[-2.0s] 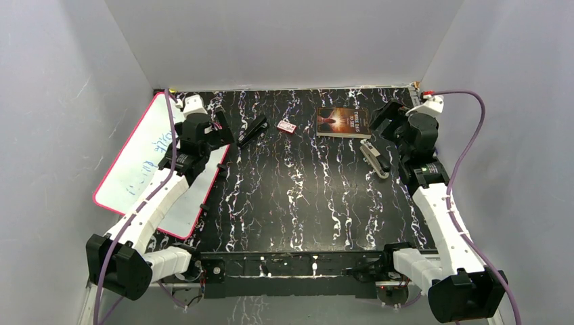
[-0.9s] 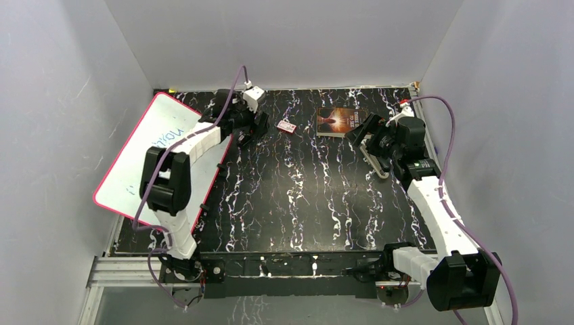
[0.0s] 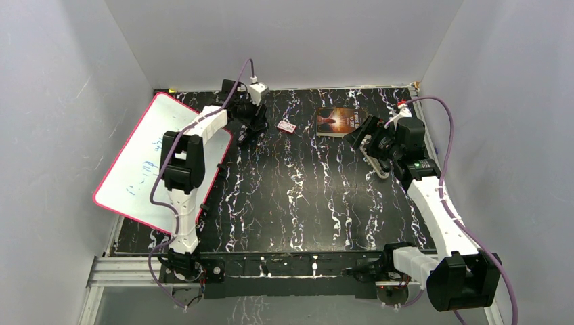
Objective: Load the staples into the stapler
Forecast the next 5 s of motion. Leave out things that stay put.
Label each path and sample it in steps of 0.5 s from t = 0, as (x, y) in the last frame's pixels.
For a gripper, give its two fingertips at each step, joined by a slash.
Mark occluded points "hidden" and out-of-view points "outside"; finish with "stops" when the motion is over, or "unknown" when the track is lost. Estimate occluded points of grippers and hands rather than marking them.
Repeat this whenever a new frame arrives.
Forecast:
black stapler: (252, 131) (252, 131) (253, 131) (254, 136) (261, 144) (279, 160) (292, 174) (295, 175) (295, 176) (298, 178) (301, 180)
robot's left gripper: (256, 119)/(266, 126) (253, 125)/(264, 133) (255, 124)/(261, 128) (257, 124)/(261, 128) (257, 132)/(262, 135) (283, 158)/(288, 162) (290, 163)/(296, 168) (293, 165)/(298, 169) (294, 164)/(299, 169) (295, 162)/(303, 170) (303, 167)/(308, 172)
robot's right gripper: (345, 136)/(363, 145) (345, 137)/(363, 145) (344, 139)/(361, 147) (344, 139)/(361, 147) (344, 141)/(360, 150) (328, 147)/(342, 153) (311, 154)/(323, 159) (305, 152)/(314, 158) (305, 155)/(308, 157) (307, 157)/(308, 158) (307, 161)/(308, 162)

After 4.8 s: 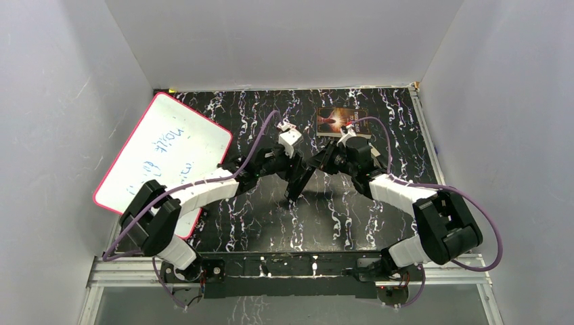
black stapler: (300, 180) (302, 180) (301, 182) (301, 183) (303, 181) (303, 180) (303, 180) (299, 184) (294, 190) (286, 188) (282, 186)
robot's left gripper: (298, 162)/(306, 170) (302, 170)/(306, 175) (276, 185)/(281, 190) (263, 201)/(274, 208) (261, 192)/(279, 205) (291, 180)/(302, 198) (295, 187)/(302, 198) (295, 187)/(298, 192) (287, 191)/(289, 197) (279, 181)/(279, 188) (280, 176)/(281, 192)
robot's right gripper: (307, 160)/(308, 161) (308, 164)/(309, 164) (318, 161)/(319, 162) (322, 155)/(323, 156) (325, 150)/(326, 151) (326, 152)/(326, 153) (326, 153)/(327, 154) (328, 155)/(329, 155) (336, 148)/(342, 151) (336, 155)/(343, 158) (326, 164)/(334, 166)

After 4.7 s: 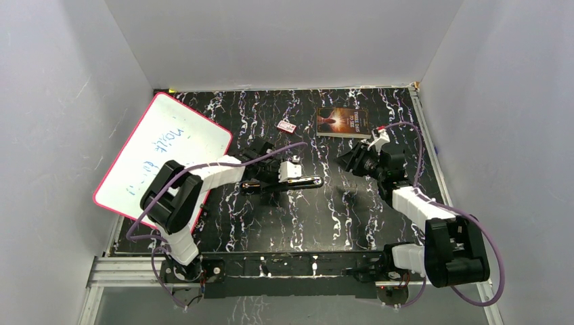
black stapler: (282, 186) (282, 186) (282, 186) (284, 185) (284, 185) (280, 182) (278, 180) (272, 178) (267, 177) stops
robot's left gripper: (280, 179)/(280, 191) (278, 173)/(281, 191) (266, 161)/(277, 181) (254, 171)/(274, 180) (254, 187)/(274, 187) (252, 180)/(274, 180) (249, 179)/(271, 179) (240, 164)/(264, 164) (233, 158)/(258, 158) (234, 148)/(261, 151) (248, 145)/(274, 152)
robot's right gripper: (335, 159)/(342, 161) (319, 161)/(327, 163) (311, 168)/(317, 168) (307, 180)/(313, 180) (306, 187)/(316, 188) (298, 196)/(309, 190) (300, 198)/(304, 195) (290, 192)/(292, 190) (281, 187)/(284, 184) (292, 160)/(304, 154) (353, 145)/(369, 148)

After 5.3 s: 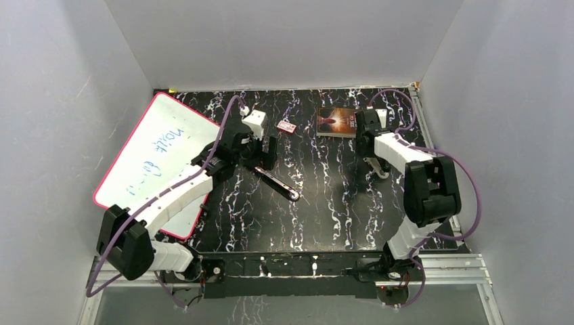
beige and black stapler: (376, 159) (373, 162) (347, 169) (326, 172) (312, 175) (311, 175) (311, 175) (312, 175) (313, 173) (315, 171) (316, 165)
robot's left gripper: (253, 148)/(277, 156) (256, 152)/(280, 160) (252, 148)/(276, 157) (246, 147)/(269, 161) (269, 157)/(279, 182) (311, 159)/(305, 183) (323, 174)/(317, 189) (324, 175)/(319, 187) (323, 177)/(321, 184) (327, 165)/(327, 172) (321, 152)/(324, 159)
robot's right gripper: (366, 154)/(385, 155) (369, 159)/(380, 159) (344, 164)/(350, 163) (306, 174)/(313, 169) (313, 161)/(326, 155) (337, 167)/(350, 172) (339, 167)/(351, 172) (339, 167)/(351, 172) (339, 167)/(352, 172) (346, 162)/(356, 170) (347, 148)/(356, 157)

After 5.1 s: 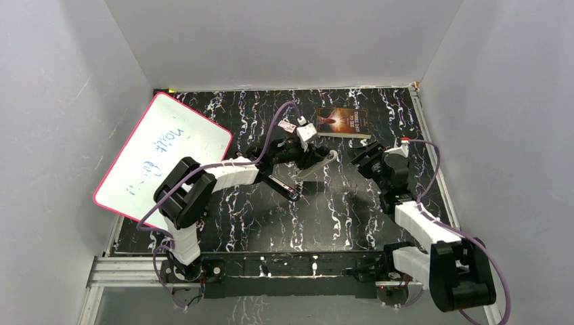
beige and black stapler: (317, 163) (318, 163) (319, 163) (321, 162) (331, 150) (340, 139) (342, 138) (342, 140) (340, 142) (334, 143) (316, 161)
robot's left gripper: (321, 152)/(324, 158) (324, 150)/(327, 156) (325, 150)/(328, 156) (319, 147)/(322, 153) (290, 143)/(294, 148) (283, 141)/(287, 148) (284, 134)/(292, 148) (326, 127)/(329, 150) (331, 143)/(332, 154) (329, 145)/(330, 150) (301, 154)/(301, 161)
robot's right gripper: (346, 148)/(355, 157) (337, 142)/(345, 150) (333, 146)/(338, 150) (336, 145)/(336, 145) (359, 131)/(359, 131) (377, 120)/(377, 120) (379, 118)/(379, 118) (374, 123)/(374, 123) (374, 122)/(374, 122) (374, 122)/(374, 124) (372, 123)/(376, 130)

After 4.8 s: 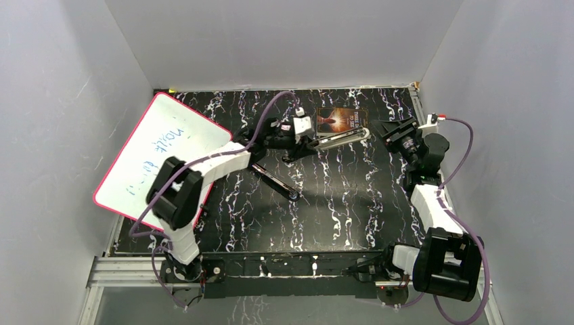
beige and black stapler: (326, 145) (298, 187) (278, 208) (278, 209) (278, 209) (279, 207) (276, 207) (270, 204) (265, 199) (262, 197) (260, 196)
robot's left gripper: (318, 146)/(319, 152) (286, 182)/(286, 189) (271, 203)/(270, 209) (271, 202)/(269, 211) (273, 197)/(271, 209) (252, 150)/(268, 170) (243, 139)/(262, 157) (239, 135)/(260, 152) (233, 133)/(255, 147) stops
robot's right gripper: (373, 121)/(376, 127) (369, 125)/(374, 132) (350, 137)/(357, 141) (328, 161)/(336, 161) (312, 183)/(319, 177) (291, 213)/(298, 202) (293, 214)/(295, 209) (286, 215)/(288, 212) (279, 211)/(282, 209) (271, 205)/(273, 203) (268, 204)/(271, 201)

